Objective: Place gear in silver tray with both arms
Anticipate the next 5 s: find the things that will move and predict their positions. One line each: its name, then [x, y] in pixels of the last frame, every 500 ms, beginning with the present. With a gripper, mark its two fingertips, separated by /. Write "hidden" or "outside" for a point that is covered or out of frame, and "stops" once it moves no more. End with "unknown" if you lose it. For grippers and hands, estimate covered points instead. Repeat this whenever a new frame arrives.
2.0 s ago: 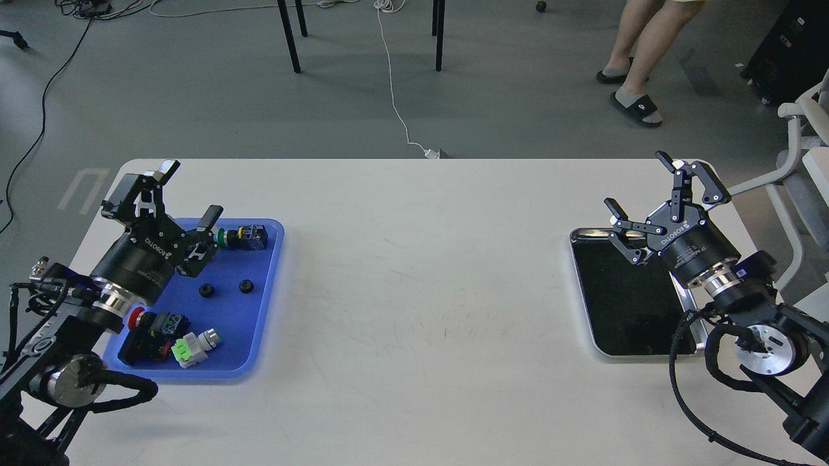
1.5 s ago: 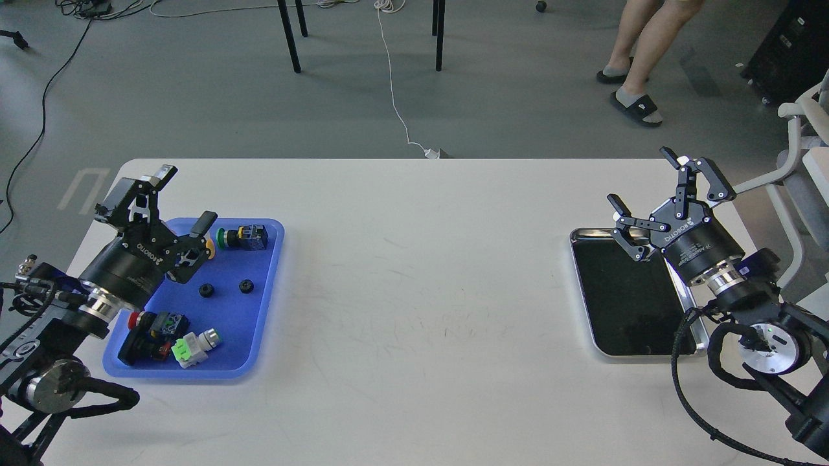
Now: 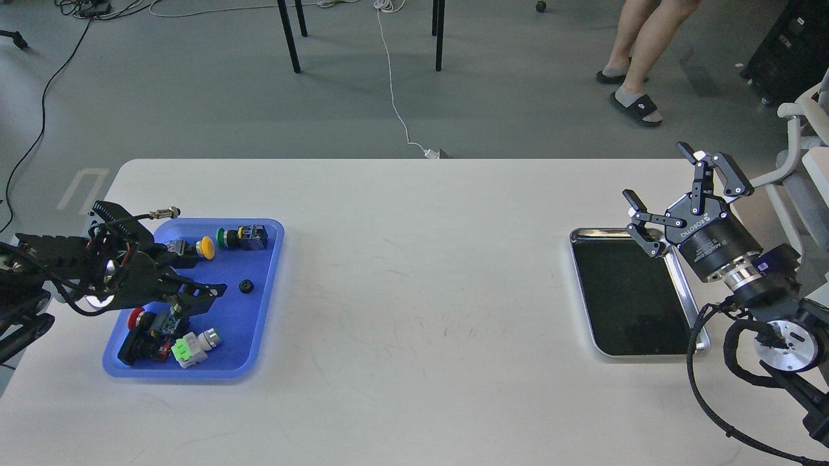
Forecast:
small black gear: [206, 290] [206, 290] [206, 290] [206, 290] [211, 281] [313, 234] [424, 257] [447, 289] [462, 311] [454, 317] [450, 321]
robot's left gripper: [224, 289]/[198, 265] [225, 294]/[199, 273] [215, 296]/[198, 282] [212, 293]/[203, 286] [219, 278]/[211, 270] [324, 233]/[317, 223] [437, 261]/[432, 250] [459, 289]/[454, 278] [474, 307]/[470, 295] [463, 318]/[458, 304] [460, 330]/[452, 304]
robot's right gripper: [679, 145]/[629, 188] [682, 144]/[632, 187] [682, 144]/[632, 188] [682, 145]/[632, 188] [684, 143]/[634, 187] [694, 140]/[642, 183] [725, 145]/[671, 186] [729, 150]/[675, 191] stops

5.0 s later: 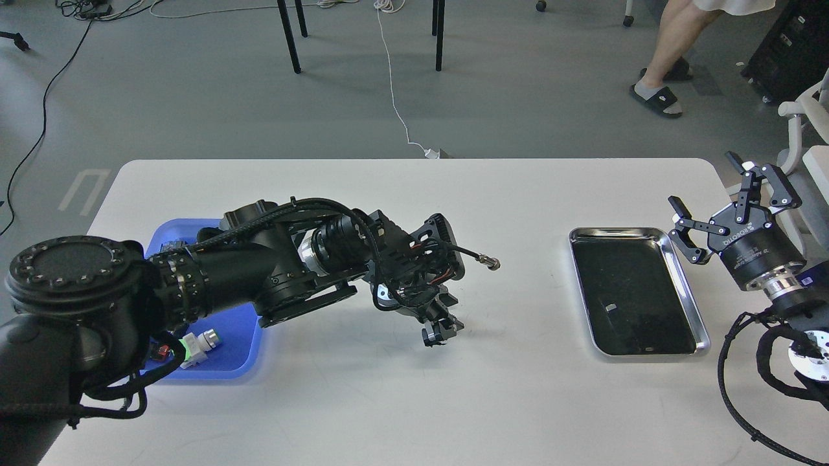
robot's left gripper: [460, 331]/[452, 302] [517, 291]/[490, 251] [342, 150]/[350, 188] [195, 147]/[237, 187] [185, 165]/[232, 203] [185, 169]/[234, 206] [185, 168]/[234, 205] [181, 169]/[230, 206] stops
robot's right gripper: [728, 154]/[674, 195] [731, 155]/[677, 196] [728, 142]/[675, 187] [717, 139]/[667, 185] [698, 135]/[654, 184] [584, 144]/[588, 180] [497, 267]/[525, 236] [455, 326]/[470, 282] [443, 333]/[452, 298] [441, 339]/[448, 308] [445, 336]/[450, 314]

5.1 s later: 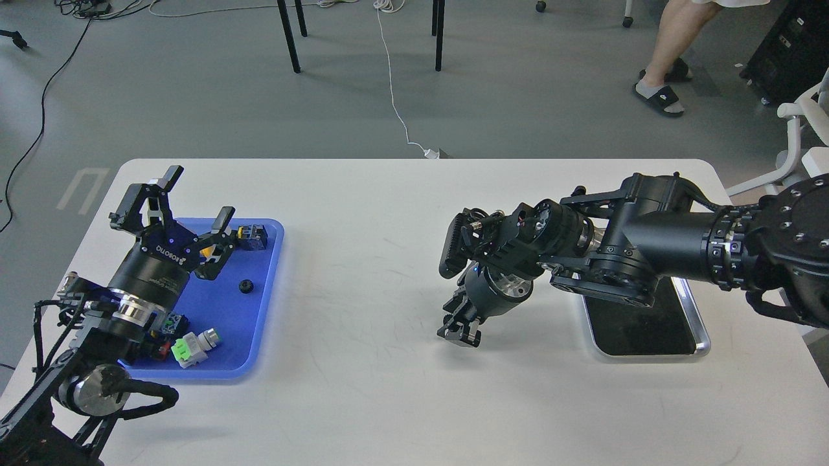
small black gear: [449, 321] [448, 320] [473, 277] [604, 241] [637, 268] [627, 281] [616, 278] stops
robot's left gripper: [178, 170]/[227, 207] [178, 170]/[227, 207] [178, 170]/[227, 207] [180, 171]/[230, 207] [181, 170]/[230, 207] [180, 170]/[229, 207] [179, 167]/[229, 204] [178, 167]/[228, 204] [186, 169]/[235, 206] [202, 177]/[245, 215] [244, 199]/[239, 226]
robot's right gripper: [445, 335]/[450, 315] [448, 327]/[450, 320] [484, 272]/[486, 265] [615, 251]/[619, 245] [636, 272]/[641, 267] [626, 282]/[632, 276] [611, 285]/[624, 270] [598, 271]/[631, 244] [587, 124]/[601, 158] [625, 116]/[590, 162] [607, 145]/[573, 189]

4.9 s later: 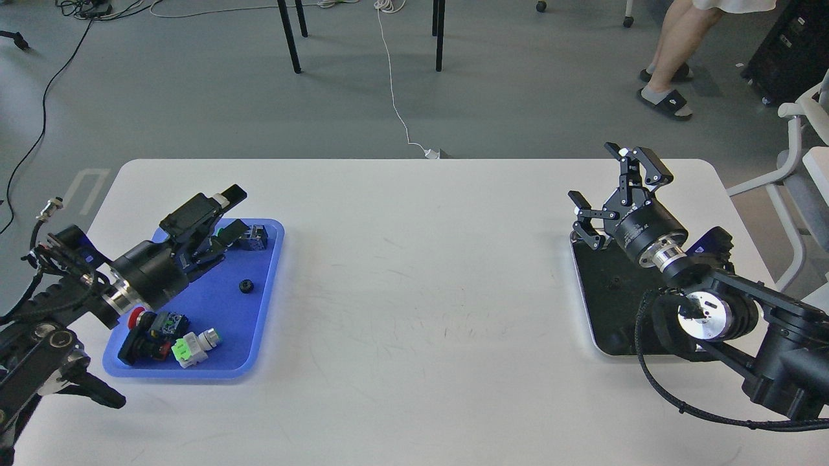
small black gear: [246, 286] [246, 286] [246, 286] [246, 286] [246, 286] [246, 286] [243, 285] [246, 273] [286, 242] [405, 277] [458, 308]
robot's left gripper: [240, 192]/[241, 224] [235, 290]/[202, 262] [247, 286]/[232, 266] [252, 286]/[237, 267] [248, 293]/[232, 275] [254, 294]/[239, 276] [246, 290]/[241, 284] [243, 268]/[238, 262] [299, 232]/[294, 225] [414, 287]/[411, 279] [477, 314]/[474, 305]
robot's right gripper: [607, 145]/[573, 189] [610, 144]/[576, 189] [614, 145]/[581, 189] [613, 146]/[580, 190] [613, 146]/[580, 190] [616, 148]/[583, 193] [617, 150]/[583, 194] [617, 148]/[584, 192] [628, 145]/[594, 189] [628, 138]/[593, 183] [617, 79]/[581, 129]

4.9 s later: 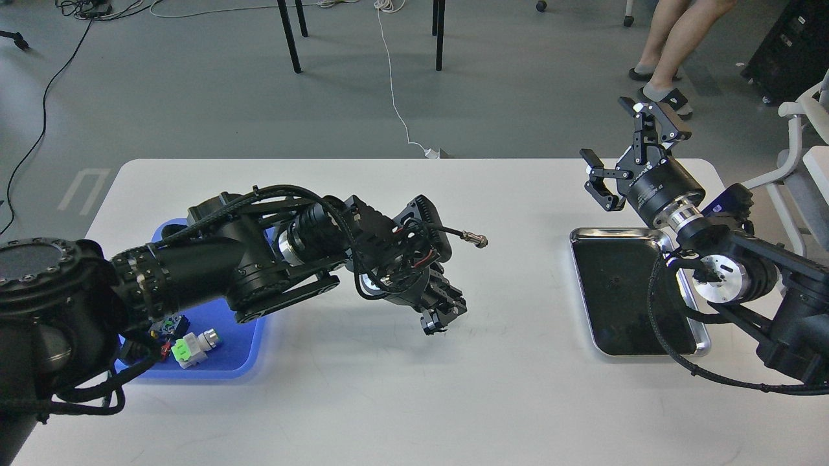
robot's left gripper: [469, 312]/[466, 303] [467, 310]/[464, 301] [457, 308]/[453, 297] [460, 320]/[447, 286] [512, 291]/[484, 252] [413, 177]/[397, 201] [241, 100]/[273, 143] [221, 126]/[259, 170] [219, 119]/[260, 163] [212, 116]/[253, 160] [213, 116]/[254, 160]
robot's right gripper: [621, 90]/[584, 139] [566, 65]/[540, 118] [568, 71]/[542, 124] [574, 74]/[549, 126] [587, 73]/[560, 125] [656, 84]/[613, 132] [634, 117]/[602, 166] [496, 180]/[522, 194] [444, 292]/[466, 252] [439, 320]/[452, 281] [445, 324]/[456, 295]

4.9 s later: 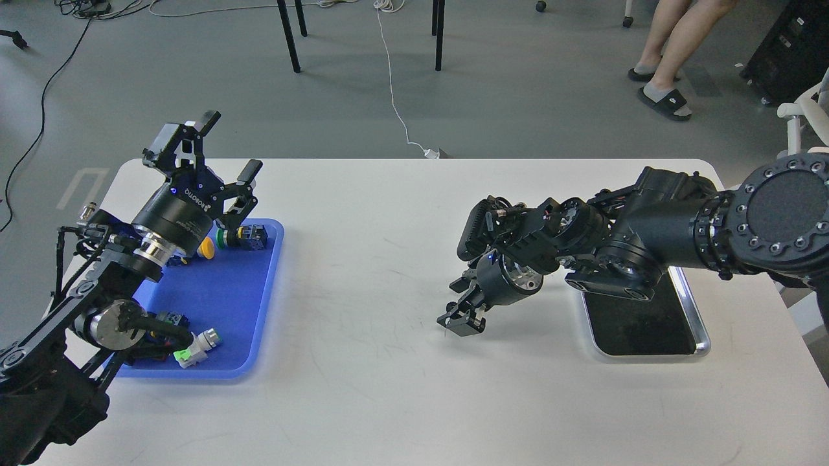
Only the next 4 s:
small black gear: [452, 308] [452, 308] [451, 310] [485, 280] [565, 248] [645, 303] [644, 318] stops
robot's left gripper: [213, 116]/[255, 160] [211, 115]/[253, 160] [211, 115]/[252, 159] [210, 114]/[251, 159] [210, 114]/[252, 159] [213, 115]/[255, 159] [213, 114]/[255, 159] [215, 116]/[257, 160] [239, 141]/[277, 183]
robot's right gripper: [445, 323]/[455, 294] [448, 324]/[456, 303] [451, 317]/[455, 309] [442, 301]/[445, 292] [566, 252]/[571, 246] [642, 305]/[649, 298] [634, 327]/[663, 295] [567, 202]/[600, 200] [565, 113]/[546, 161]

